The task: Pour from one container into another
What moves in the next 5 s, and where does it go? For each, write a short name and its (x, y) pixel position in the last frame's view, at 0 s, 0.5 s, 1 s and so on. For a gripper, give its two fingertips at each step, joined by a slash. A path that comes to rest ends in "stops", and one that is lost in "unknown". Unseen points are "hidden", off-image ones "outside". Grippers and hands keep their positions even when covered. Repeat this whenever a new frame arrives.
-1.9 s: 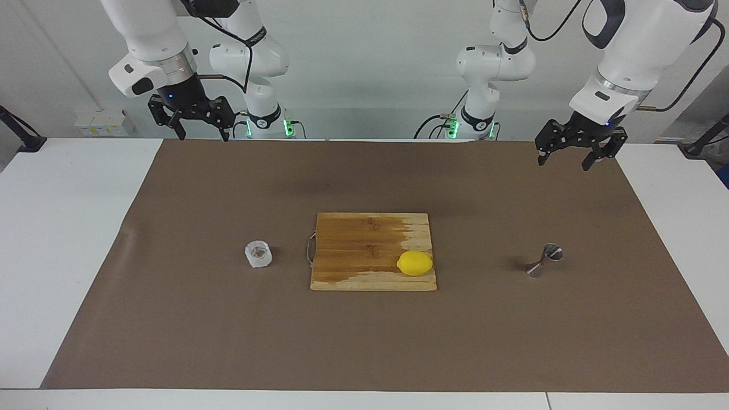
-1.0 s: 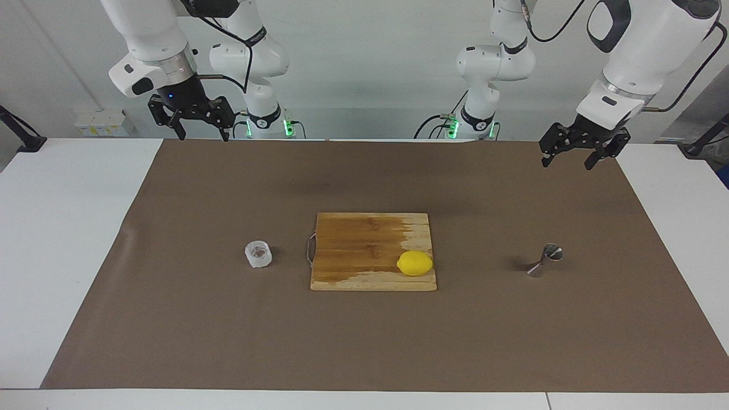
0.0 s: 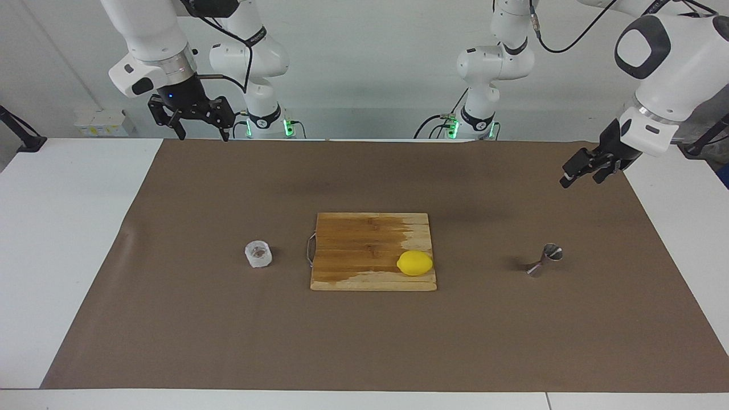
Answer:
metal jigger: (544, 260) (544, 260) (544, 260) (544, 260) (544, 260) (544, 260) (544, 260) (544, 260) (547, 261) (546, 258) (485, 247)
robot's left gripper: (580, 216)/(598, 204) (610, 244)/(604, 222) (612, 261)/(598, 233) (589, 263)/(570, 236) (574, 263)/(552, 237) (566, 275)/(540, 250) (562, 277)/(535, 253) (555, 278)/(536, 262) (552, 271)/(549, 269) (525, 272)/(522, 269) (478, 258)/(475, 255)

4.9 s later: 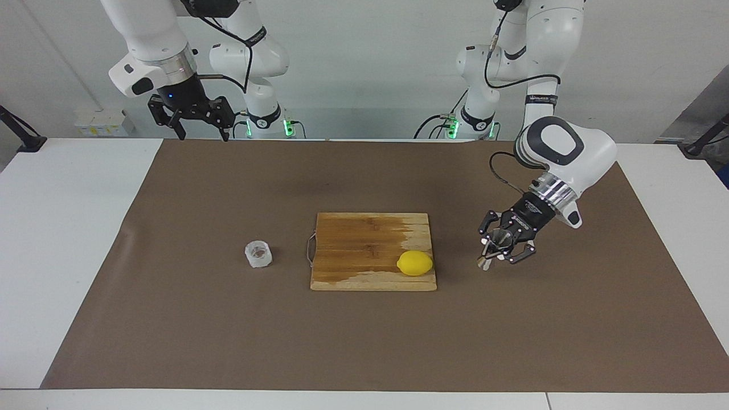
metal jigger: (493, 251) (438, 230) (373, 217) (362, 232) (362, 237) (362, 238) stops
robot's left gripper: (487, 262)/(484, 259) (425, 241)/(422, 238) (362, 228)/(360, 225) (351, 243)/(349, 240) (350, 247)/(349, 244) (350, 249)/(348, 246) (351, 250)/(348, 246) (359, 258)/(347, 237) (367, 257)/(351, 231) (368, 244)/(355, 219) (368, 228)/(365, 210)

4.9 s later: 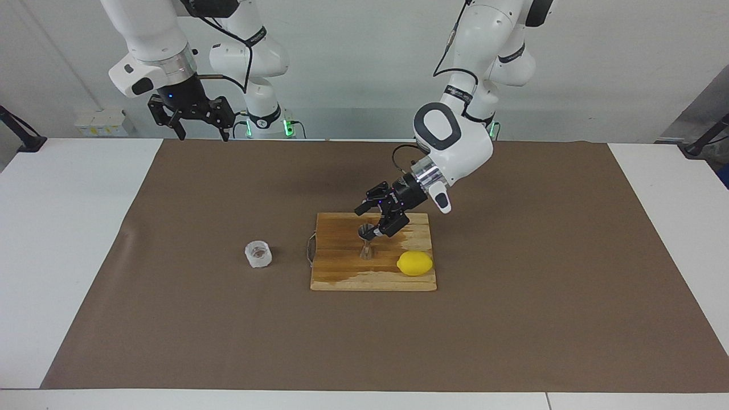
robot's left gripper: (366, 230)/(362, 211) (378, 216)/(392, 203) (425, 208)/(449, 200) (484, 193)/(517, 191) (517, 181)/(556, 180) (549, 164)/(590, 163) (553, 163)/(594, 164) (549, 161)/(589, 163) stops
robot's right gripper: (185, 137)/(225, 138) (190, 132)/(230, 128) (177, 161)/(211, 141) (193, 208)/(209, 180) (214, 247)/(227, 219) (235, 258)/(245, 230) (249, 261)/(258, 233) (252, 266)/(262, 238) (259, 269)/(269, 242) (267, 266)/(272, 253) (287, 268)/(293, 253)

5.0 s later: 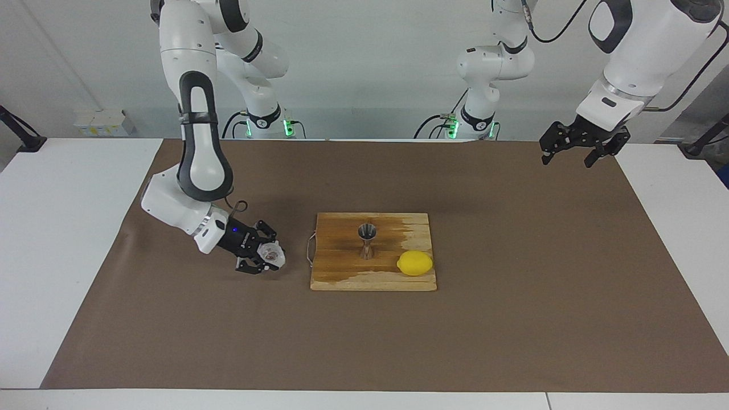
small translucent cup: (271, 255) (307, 236) (336, 223) (349, 228) (350, 230) (349, 230) (351, 229) (349, 227) (349, 225) (306, 236) (266, 244)
robot's right gripper: (287, 268)/(293, 253) (312, 251)/(317, 236) (331, 241)/(335, 227) (351, 243)/(353, 230) (353, 244)/(353, 232) (352, 244)/(352, 231) (352, 244)/(352, 231) (349, 245)/(349, 232) (350, 237)/(352, 224) (319, 255)/(324, 240) (263, 259)/(270, 243)

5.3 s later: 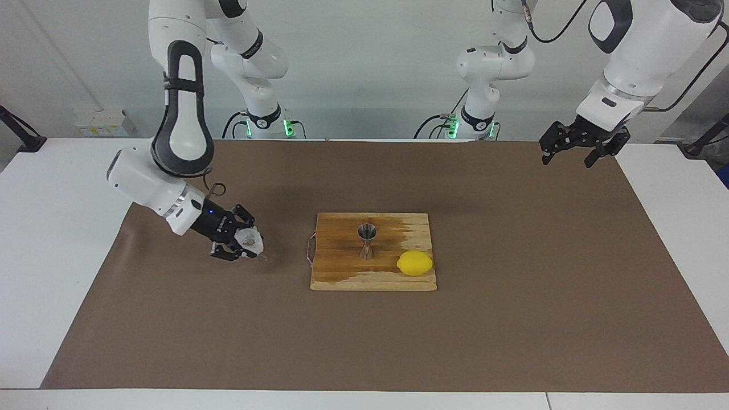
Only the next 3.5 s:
small translucent cup: (249, 241) (228, 247) stops
robot's right gripper: (239, 255)/(244, 241) (237, 259)/(241, 245) (230, 261)/(240, 233) (226, 244)/(242, 214) (209, 241)/(237, 221) (217, 212)/(251, 210) (195, 169)/(232, 173) (175, 152)/(211, 158)

